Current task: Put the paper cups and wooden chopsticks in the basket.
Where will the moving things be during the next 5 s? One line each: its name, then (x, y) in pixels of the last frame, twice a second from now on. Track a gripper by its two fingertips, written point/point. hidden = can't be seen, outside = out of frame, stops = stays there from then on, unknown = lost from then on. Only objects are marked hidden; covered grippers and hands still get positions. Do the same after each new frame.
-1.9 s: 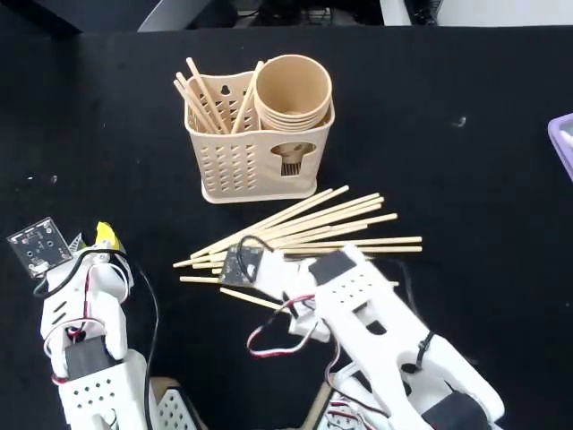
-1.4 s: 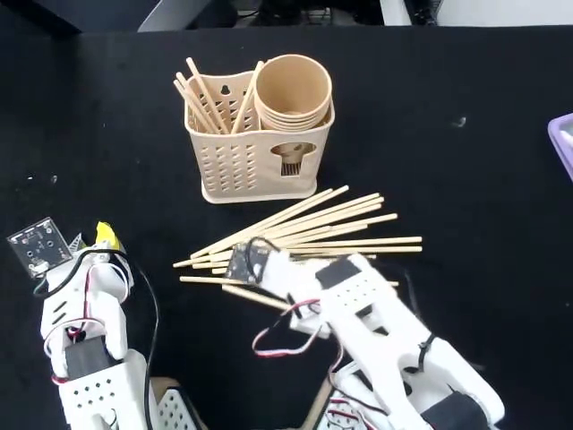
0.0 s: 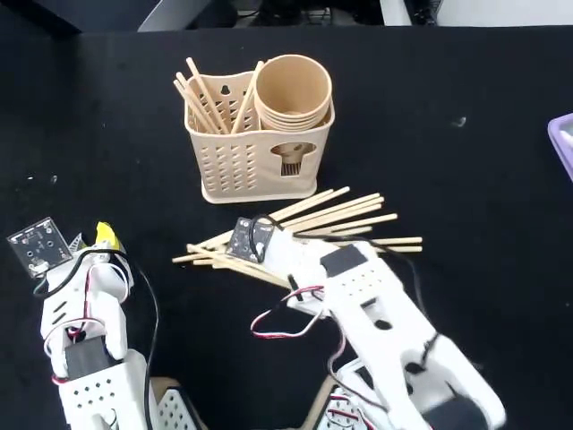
wooden chopstick: (288, 283) (288, 274) (290, 277) (290, 278) (290, 278) (290, 278) (294, 273) (294, 273) (294, 271) (291, 264) (286, 253)
wooden chopstick: (304, 283) (300, 279) (300, 284) (300, 286) (300, 286) (300, 286) (301, 288) (306, 269) (300, 262) (296, 255) (292, 246)
wooden chopstick: (265, 272) (261, 258) (260, 264) (260, 266) (260, 266) (260, 266) (261, 260) (263, 260) (264, 261) (266, 261) (272, 261)
left gripper: (81, 234)/(101, 223) (81, 234)/(101, 223) (102, 240)/(125, 233) (156, 258)/(174, 263) (218, 278)/(229, 297) (244, 279)/(254, 310) (255, 261)/(265, 295) (259, 268)/(267, 286) (255, 261)/(263, 279) (251, 254)/(260, 271) (245, 257)/(253, 271)
right gripper: (297, 291)/(305, 278) (290, 279)/(300, 265) (323, 263)/(339, 250) (368, 269)/(388, 262) (414, 279)/(437, 281) (432, 283)/(452, 292) stops

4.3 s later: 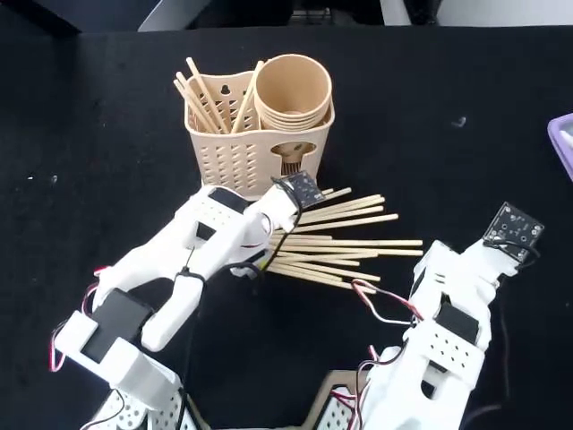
wooden chopstick: (294, 268) (288, 257) (283, 246) (267, 261) (260, 259) (263, 240) (216, 154) (172, 81) (160, 62) (184, 64) (207, 67)
wooden chopstick: (297, 259) (294, 250) (290, 241) (278, 255) (271, 254) (278, 234) (224, 139) (170, 64) (151, 48) (177, 51) (203, 53)
wooden chopstick: (264, 261) (270, 261) (276, 261) stops
left gripper: (253, 253)/(263, 271) (248, 256)/(256, 271) (242, 259)/(248, 271) (230, 276)/(235, 287) (221, 275)/(227, 283) (229, 255)/(235, 262) (195, 180)/(205, 185) (166, 110)/(179, 111) (165, 76)/(181, 72) (185, 76)/(202, 73) (205, 76)/(223, 74)

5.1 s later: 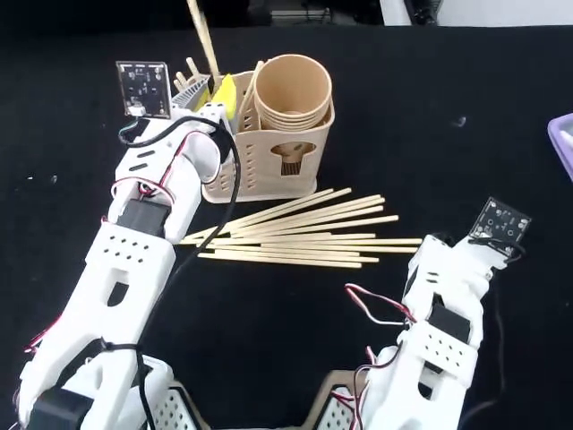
wooden chopstick: (212, 68) (208, 93) (206, 107) stops
wooden chopstick: (209, 54) (209, 86) (209, 106) stops
wooden chopstick: (296, 256) (296, 256) (296, 256) (296, 256) (296, 256) (296, 256) (296, 256) (294, 260) (294, 262) (294, 263) (295, 268)
left gripper: (209, 76)/(227, 74) (187, 105)/(207, 106) (149, 165)/(171, 168) (115, 233)/(138, 235) (118, 238)/(141, 241) stops
right gripper: (424, 278)/(446, 286) (424, 278)/(446, 286) (427, 272)/(449, 279) (401, 269)/(423, 265) (353, 275)/(371, 258) (346, 271)/(362, 252) (339, 268)/(353, 246) (336, 271)/(348, 247) (333, 282)/(344, 257) (327, 278)/(338, 257) (326, 285)/(335, 267)

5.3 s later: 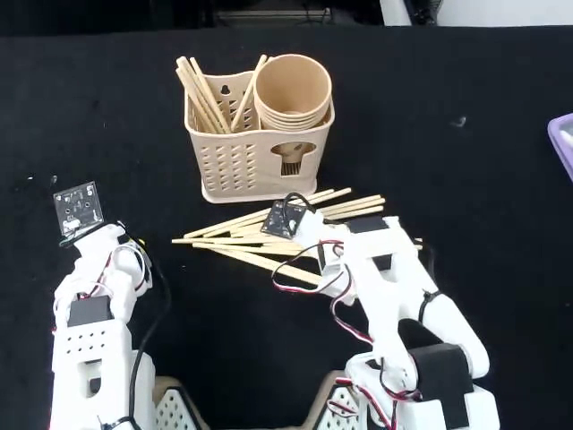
wooden chopstick: (286, 271) (286, 275) (286, 279) (286, 285) (285, 286) (285, 286) (285, 286) (285, 286) (285, 287) (286, 296) (286, 308)
wooden chopstick: (296, 271) (296, 275) (296, 278) (296, 282) (295, 285) (295, 287) (295, 288) (295, 289) (295, 289) (296, 297) (298, 307)
right gripper: (326, 288)/(333, 273) (311, 289)/(319, 275) (298, 290)/(306, 276) (296, 294)/(305, 280) (290, 294)/(299, 281) (283, 292)/(291, 280) (282, 290)/(289, 279) (281, 290)/(288, 279) (281, 289)/(288, 279) (285, 299)/(291, 289) (290, 312)/(295, 302)

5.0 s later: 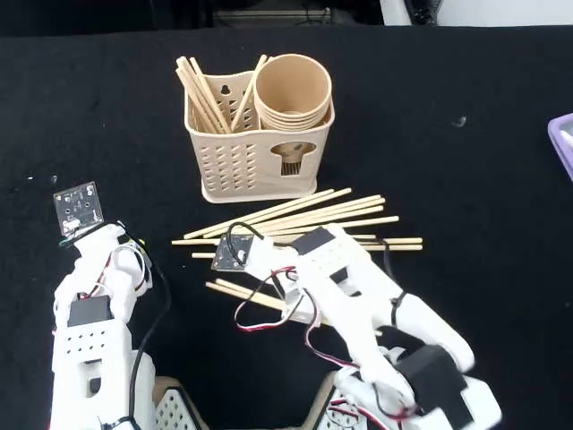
wooden chopstick: (286, 308) (265, 254) (215, 132) (184, 67) (197, 60) (205, 68) (205, 92) (207, 103) (209, 109) stops
wooden chopstick: (298, 307) (276, 254) (223, 131) (190, 64) (202, 58) (209, 66) (209, 89) (211, 100) (213, 107) stops
right gripper: (290, 312)/(295, 302) (279, 266)/(286, 256) (229, 158)/(243, 145) (187, 90)/(203, 77) (196, 81)/(212, 71) (204, 80)/(229, 70) (226, 107)/(264, 94) (275, 156)/(310, 144) (324, 210)/(357, 201) (355, 233)/(386, 230) (351, 205)/(380, 209)

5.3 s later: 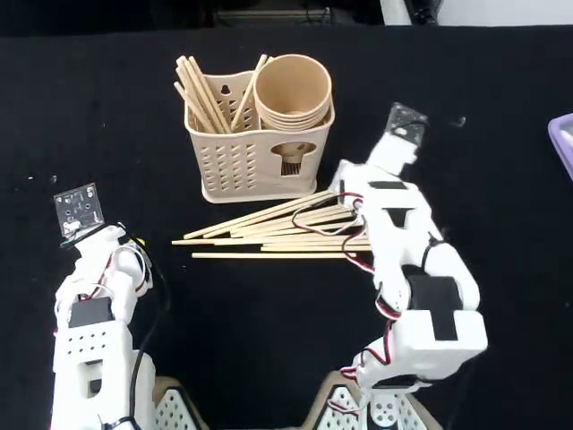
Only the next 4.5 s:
wooden chopstick: (278, 213) (264, 218) (264, 218) (264, 218) (265, 220) stops
right gripper: (343, 199)/(371, 206) (327, 210)/(356, 210) (332, 213)/(360, 214) (331, 200)/(360, 203) (332, 209)/(360, 210) (333, 219)/(360, 217) (334, 235)/(359, 229) (335, 259)/(357, 248) (336, 284)/(355, 267) (319, 291)/(338, 272)

